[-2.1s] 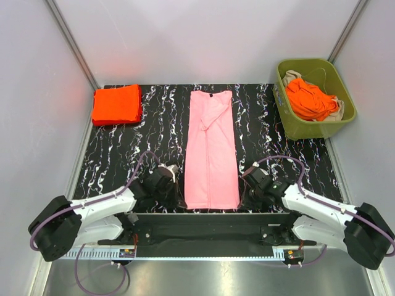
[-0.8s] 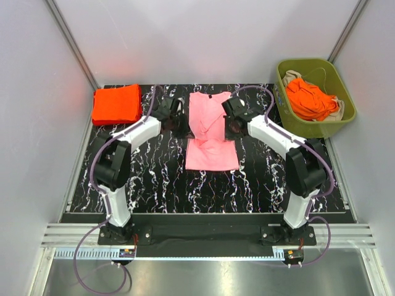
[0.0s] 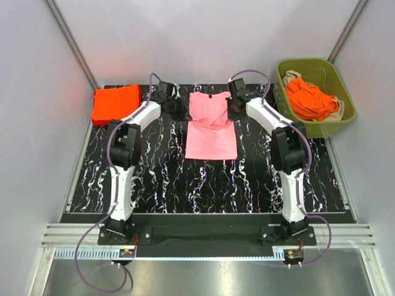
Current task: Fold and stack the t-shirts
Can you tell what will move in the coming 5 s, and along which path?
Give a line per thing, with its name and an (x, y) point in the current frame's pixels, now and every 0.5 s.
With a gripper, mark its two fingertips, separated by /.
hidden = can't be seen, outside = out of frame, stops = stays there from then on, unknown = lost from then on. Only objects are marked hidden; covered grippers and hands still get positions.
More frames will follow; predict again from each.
pink t-shirt: (211, 127) (211, 125) (211, 125) (211, 125) (211, 126) (211, 127) (210, 141) (210, 142) (210, 142) (212, 144) (213, 150)
robot's left gripper: (191, 119)/(191, 119) (188, 118)/(193, 116) (178, 135)/(185, 133) (184, 156)/(190, 154) (185, 155)/(191, 153) (189, 156)/(189, 156) (183, 176)/(186, 175) (183, 181)/(189, 178) (190, 178)/(193, 176) (190, 180)/(190, 180) (190, 185)/(190, 185)
robot's right gripper: (232, 120)/(232, 120) (230, 116)/(233, 115) (233, 131)/(240, 131) (233, 153)/(239, 153) (235, 156)/(235, 156) (235, 156)/(235, 156) (238, 171)/(240, 172) (235, 174)/(241, 180) (236, 173)/(238, 175) (241, 175)/(241, 175) (244, 181)/(244, 181)

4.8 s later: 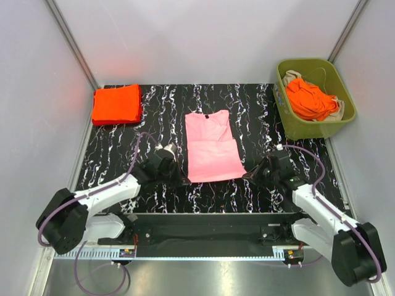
pink t-shirt: (212, 148) (214, 155) (212, 146) (211, 133) (210, 128) stops
robot's left gripper: (190, 182)/(190, 182) (191, 185)/(191, 185) (185, 141)/(185, 141) (190, 111)/(190, 111) (186, 110)/(186, 110) (180, 110)/(183, 108) (197, 114)/(201, 113) (189, 142)/(192, 140) (184, 136)/(189, 135) (178, 141)/(183, 139) (188, 130)/(192, 128)
robot's right gripper: (244, 176)/(244, 176) (248, 175)/(248, 175) (240, 136)/(240, 136) (235, 114)/(235, 114) (231, 108)/(231, 108) (228, 106)/(232, 108) (232, 121)/(233, 121) (230, 138)/(231, 138) (214, 125)/(214, 125) (200, 136)/(200, 136) (202, 131)/(202, 131)

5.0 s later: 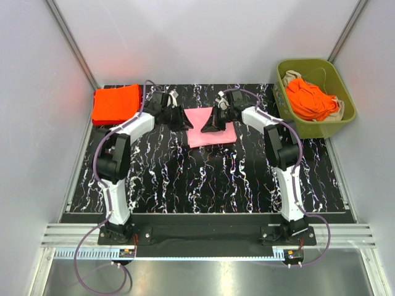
pink t-shirt: (210, 126) (210, 126) (211, 126) (210, 126) (210, 129) (203, 138) (199, 142) stops
robot's left gripper: (188, 129)/(193, 127) (190, 135)/(194, 133) (187, 134)/(194, 132) (189, 148)/(196, 146) (192, 149)/(192, 149) (180, 162)/(181, 162) (166, 157)/(175, 153) (172, 151)/(180, 147) (173, 144)/(181, 141) (169, 143)/(177, 140) (176, 140)/(180, 138)
robot's right gripper: (202, 132)/(202, 132) (208, 138)/(208, 138) (229, 124)/(233, 125) (237, 137)/(241, 139) (237, 140)/(237, 140) (236, 165)/(236, 165) (233, 164)/(234, 165) (234, 163)/(235, 164) (234, 165)/(235, 165) stops

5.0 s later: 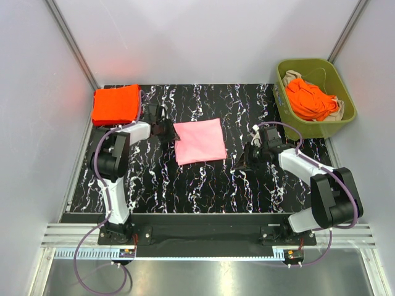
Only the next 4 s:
pink t-shirt: (199, 141) (199, 141) (178, 131) (153, 116) (131, 104) (124, 102) (118, 99) stops
robot's left gripper: (177, 140)/(179, 139) (177, 133)/(177, 133) (162, 118)/(162, 118) (140, 95)/(140, 95) (119, 87)/(119, 87) (112, 83)/(112, 83) (99, 83)/(99, 83) (94, 96)/(104, 95) (133, 102)/(151, 100)
robot's right gripper: (235, 167)/(235, 168) (234, 167)/(235, 167) (232, 162)/(233, 162) (228, 159)/(229, 160) (226, 158)/(227, 158) (226, 158)/(227, 159) (226, 160)/(227, 160) (226, 161)/(227, 161) (223, 139)/(237, 143)

